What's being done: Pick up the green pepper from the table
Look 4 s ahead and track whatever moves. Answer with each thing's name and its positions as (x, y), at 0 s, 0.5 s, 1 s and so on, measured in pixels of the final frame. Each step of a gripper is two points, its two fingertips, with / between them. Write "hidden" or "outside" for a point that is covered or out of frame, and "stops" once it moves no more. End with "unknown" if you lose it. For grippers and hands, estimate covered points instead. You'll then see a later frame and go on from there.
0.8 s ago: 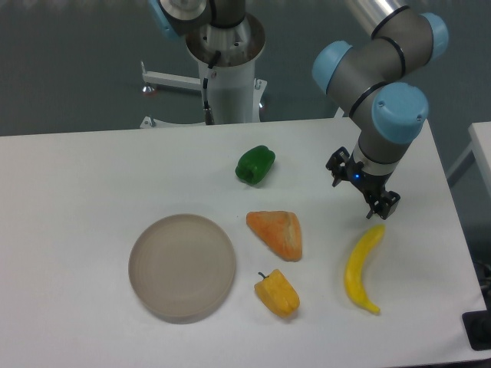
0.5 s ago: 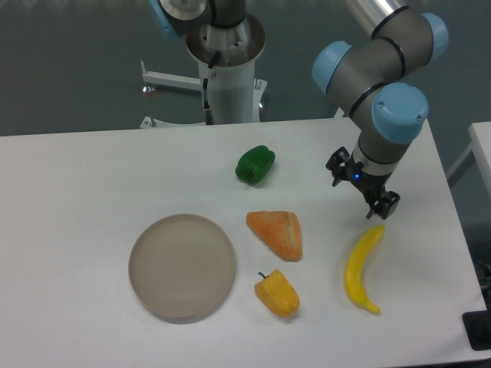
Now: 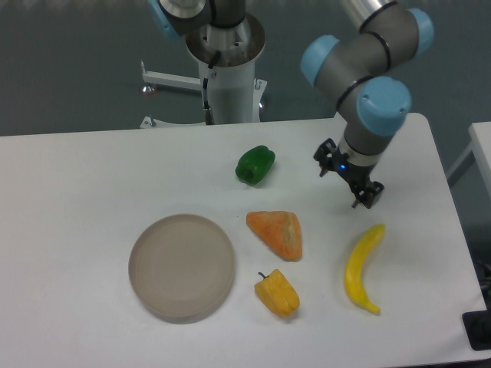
green pepper: (255, 165) (255, 165) (255, 165) (258, 166) (262, 168) (267, 171) (319, 188) (348, 207) (352, 213)
gripper: (361, 208)/(331, 180) (311, 177)/(284, 150) (276, 169)/(247, 146) (273, 170)/(244, 147) (270, 171)/(241, 149) (265, 172)/(265, 172) (324, 185)/(324, 185) (360, 212)/(359, 211) unknown

